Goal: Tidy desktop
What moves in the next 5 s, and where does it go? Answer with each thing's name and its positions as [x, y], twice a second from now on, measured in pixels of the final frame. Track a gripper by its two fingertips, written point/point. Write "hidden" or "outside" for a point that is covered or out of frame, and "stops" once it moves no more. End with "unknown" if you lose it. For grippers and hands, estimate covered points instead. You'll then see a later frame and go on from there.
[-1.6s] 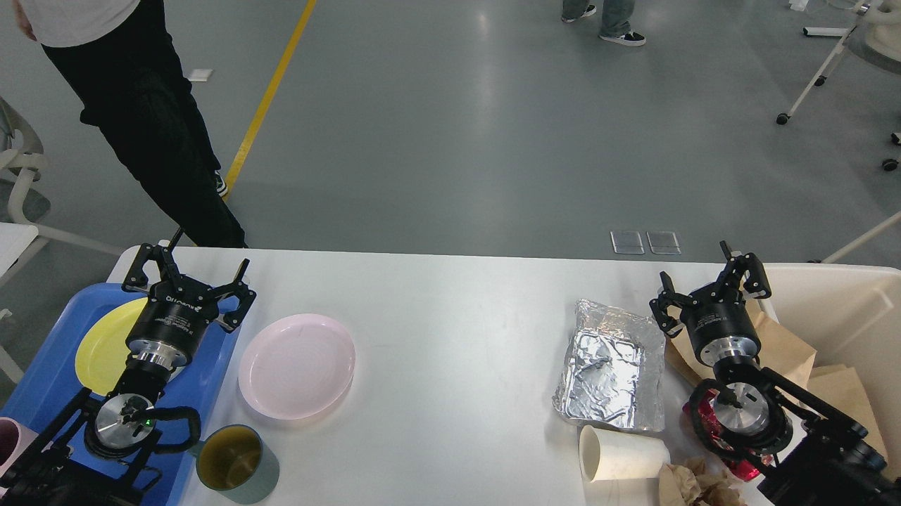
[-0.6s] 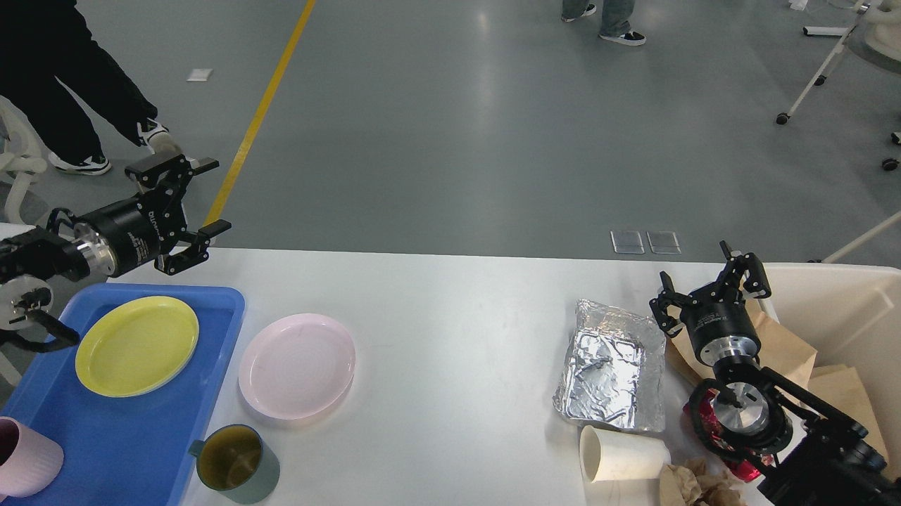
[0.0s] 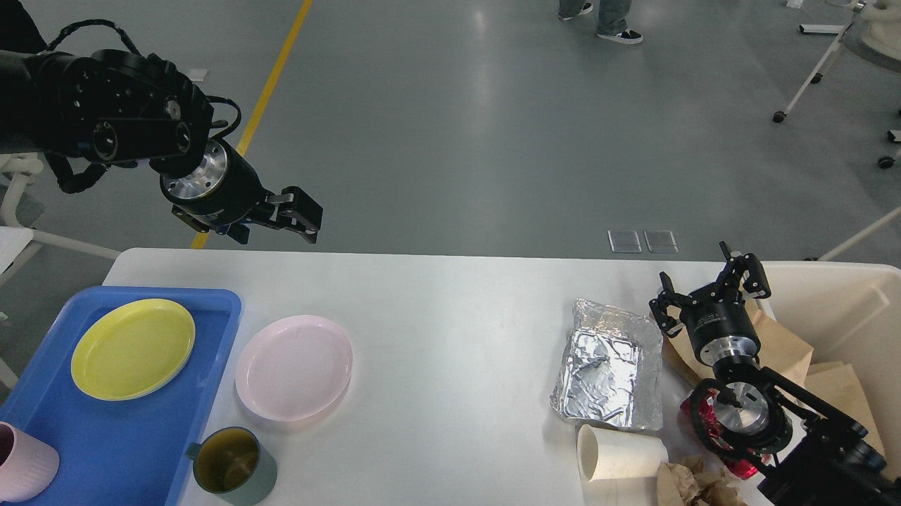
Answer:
dark green mug: [237, 464] [237, 464] [237, 464] [237, 464] [237, 464] [237, 464] [237, 464] [250, 465] [226, 383] [189, 336] [153, 337]
robot's left gripper: [302, 224]/[241, 226] [301, 270]/[219, 267] [285, 284]/[203, 288] [241, 383]/[177, 406] [225, 456]/[166, 480] [227, 456]/[187, 471] [237, 473]/[218, 480] [231, 480]/[229, 480] [190, 407]/[190, 407] [182, 327]/[182, 327] [118, 361]/[118, 361]

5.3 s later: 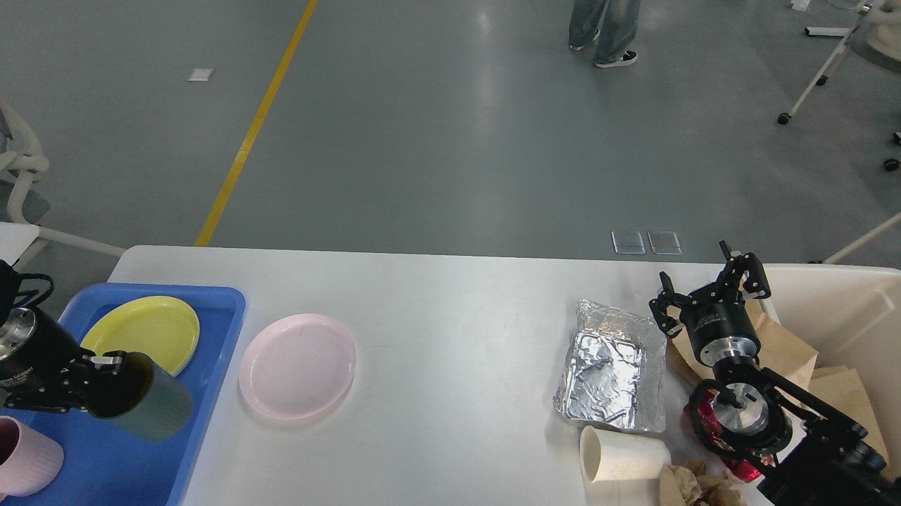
dark green mug: [139, 396] [126, 428] [119, 445] stops
robot's left gripper: [112, 415]/[112, 415] [79, 449]/[79, 449] [92, 461]/[92, 461] [110, 446]/[42, 467] [118, 442]/[51, 469] [135, 313]/[61, 334] [314, 257]/[238, 270] [313, 272]/[237, 290] [284, 310]/[229, 353] [259, 347]/[215, 399] [269, 362]/[236, 413]

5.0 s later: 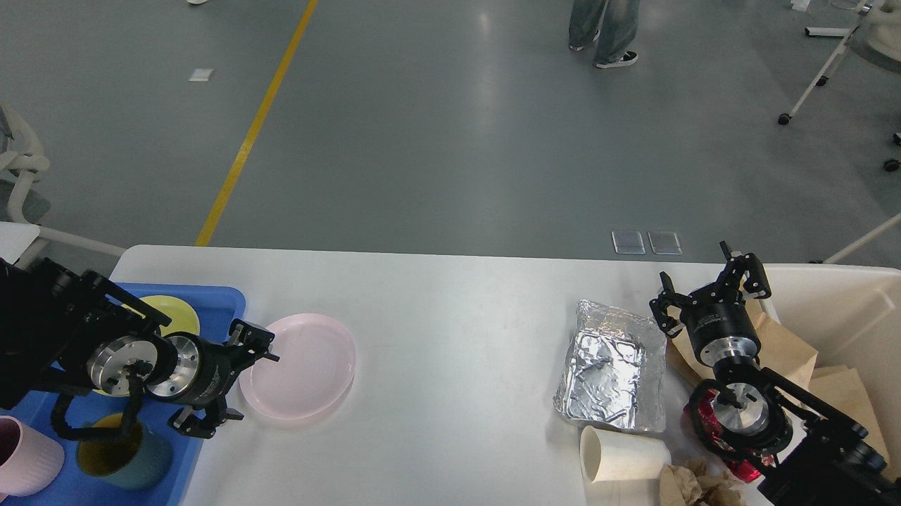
pink plate: [297, 367] [297, 367] [297, 367] [297, 367] [306, 370] [286, 315] [275, 252] [238, 247] [180, 288] [122, 329] [126, 340]
robot's left gripper: [270, 362]/[236, 413] [276, 372]/[248, 422] [279, 384]/[263, 416] [276, 411]/[270, 421] [277, 420]/[277, 420] [253, 374]/[253, 374] [218, 292]/[218, 292] [162, 281]/[162, 281] [78, 328]/[78, 328] [66, 379]/[66, 379] [86, 369]/[56, 413]

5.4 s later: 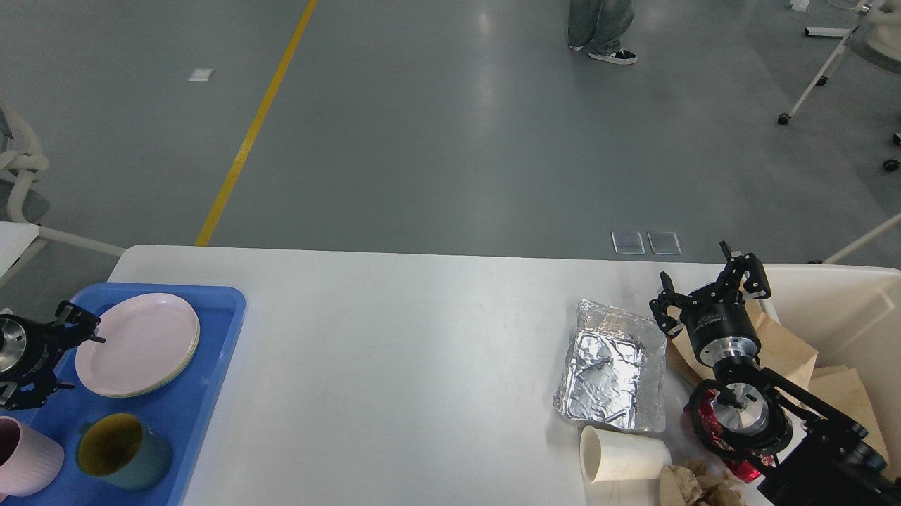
robot's left gripper: [92, 340]/[55, 392] [91, 224]/[93, 282] [118, 154]/[175, 194] [172, 213]/[231, 243] [136, 216]/[199, 242] [136, 209]/[201, 233] [158, 233]/[219, 257] [157, 232]/[219, 254] [182, 232]/[241, 256] stops

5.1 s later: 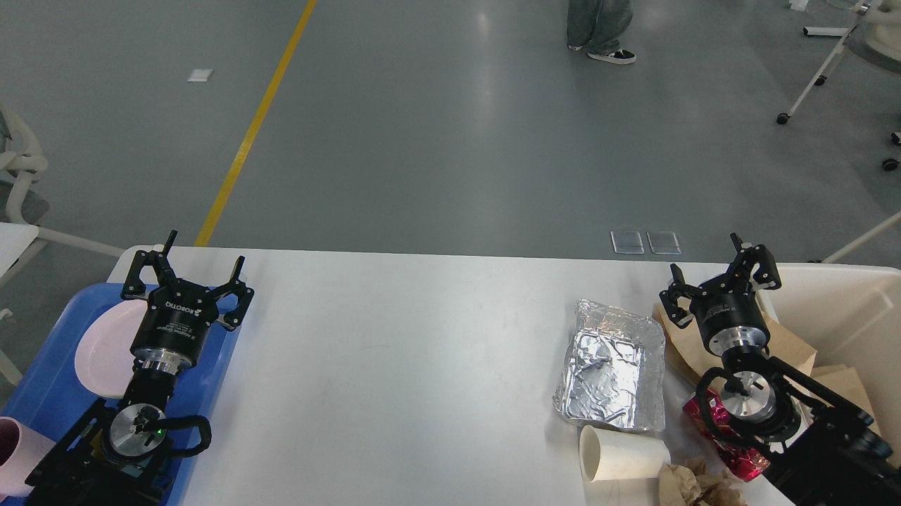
robot's right gripper: [732, 227]/[677, 256] [806, 193]/[746, 225] [747, 213]/[694, 247] [747, 202]/[694, 236] [728, 169]/[710, 223] [633, 177]/[680, 206] [649, 305]/[733, 313] [666, 311]/[757, 324] [746, 303]/[820, 337] [764, 345]/[822, 383] [736, 362]/[786, 398]

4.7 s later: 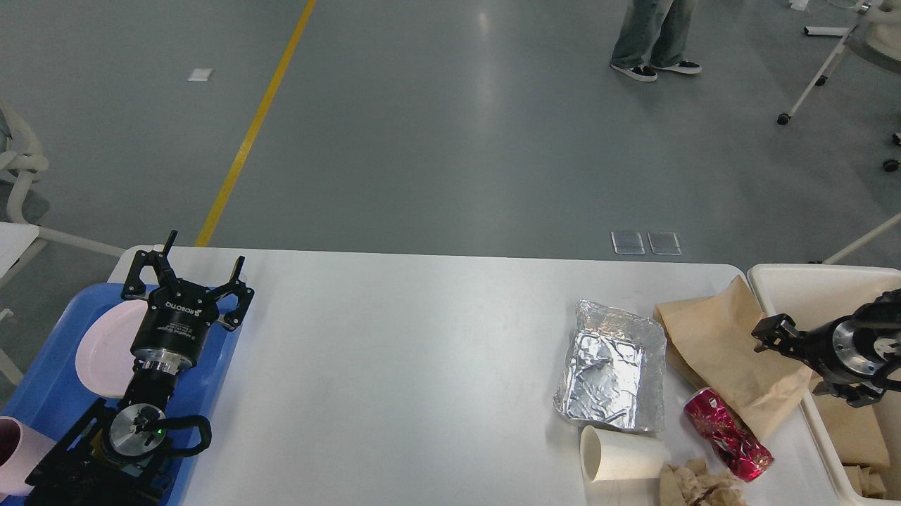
brown paper bag: [738, 354] [732, 354] [728, 356] [733, 350] [738, 323] [769, 310] [816, 319] [868, 334] [862, 363] [862, 387] [862, 427]
aluminium foil tray: [612, 367] [610, 368] [601, 373] [601, 374] [590, 375] stops
robot's right gripper: [755, 350]/[808, 389] [736, 363]/[785, 399] [755, 397]/[755, 397] [757, 394]/[757, 394] [778, 357]/[778, 357] [828, 348]/[828, 348] [893, 358]/[893, 358] outside outside outside outside

